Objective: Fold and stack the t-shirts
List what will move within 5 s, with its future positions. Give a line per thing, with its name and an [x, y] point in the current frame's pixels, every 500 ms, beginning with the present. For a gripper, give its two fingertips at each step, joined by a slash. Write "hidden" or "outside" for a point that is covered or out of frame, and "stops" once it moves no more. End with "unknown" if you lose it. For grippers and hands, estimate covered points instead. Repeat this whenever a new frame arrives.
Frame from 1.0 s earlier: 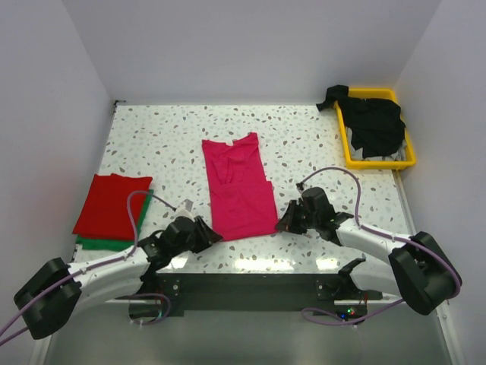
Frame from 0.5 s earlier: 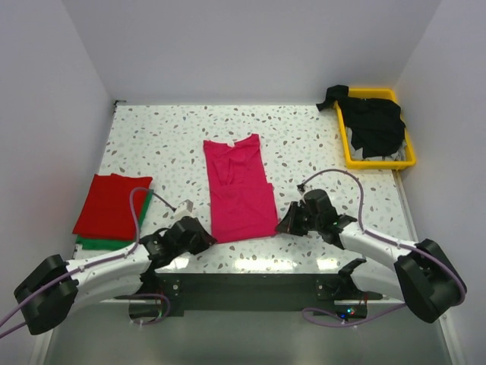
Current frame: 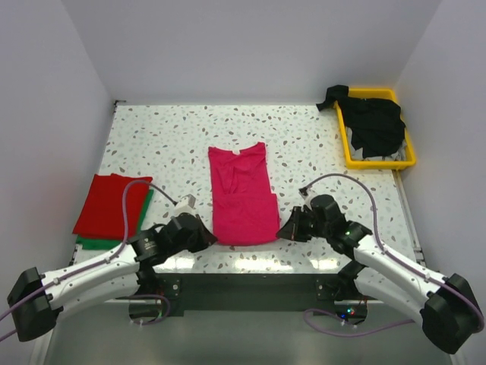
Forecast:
pink t-shirt: [243, 196] [240, 183] [239, 173] [239, 164] [239, 160] stops
robot's left gripper: [216, 238]/[216, 238] [209, 206]/[209, 206] [208, 167]/[208, 167] [211, 134]/[212, 134] [203, 133]/[210, 128] [235, 154]/[235, 154] [234, 174]/[234, 174] [229, 164]/[232, 163] [204, 147]/[216, 141] [206, 157]/[219, 152] [214, 159]/[225, 155]
robot's right gripper: [277, 235]/[277, 235] [270, 204]/[270, 204] [263, 158]/[263, 158] [264, 133]/[264, 133] [271, 130]/[277, 135] [254, 138]/[262, 139] [263, 148]/[268, 149] [264, 144]/[272, 145] [263, 147]/[268, 147] [264, 160]/[268, 160] [267, 158]/[270, 158]

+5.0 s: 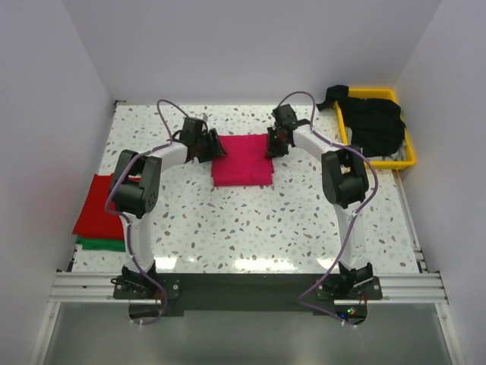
pink t-shirt: [242, 160] [245, 162] [210, 159] [161, 152] [142, 159] [130, 162] [125, 162] [122, 170] [123, 195] [121, 197] [109, 198]
robot's left gripper: [215, 159]/[226, 155] [226, 163]/[226, 163] [186, 159]/[186, 159] [140, 144]/[140, 144] [122, 147]/[122, 147] [111, 149]/[111, 149] [106, 143]/[106, 143] [101, 150]/[101, 150] [93, 219]/[104, 193] [101, 202]/[115, 177] [168, 178]/[190, 165]
robot's right gripper: [267, 157]/[269, 157] [262, 149]/[271, 150] [268, 140]/[280, 143] [260, 155]/[272, 158] [258, 155]/[270, 158] [256, 155]/[268, 158] [256, 156]/[267, 158] [255, 159]/[267, 161] [250, 178]/[262, 178] [254, 176]/[267, 176] [265, 170]/[280, 170]

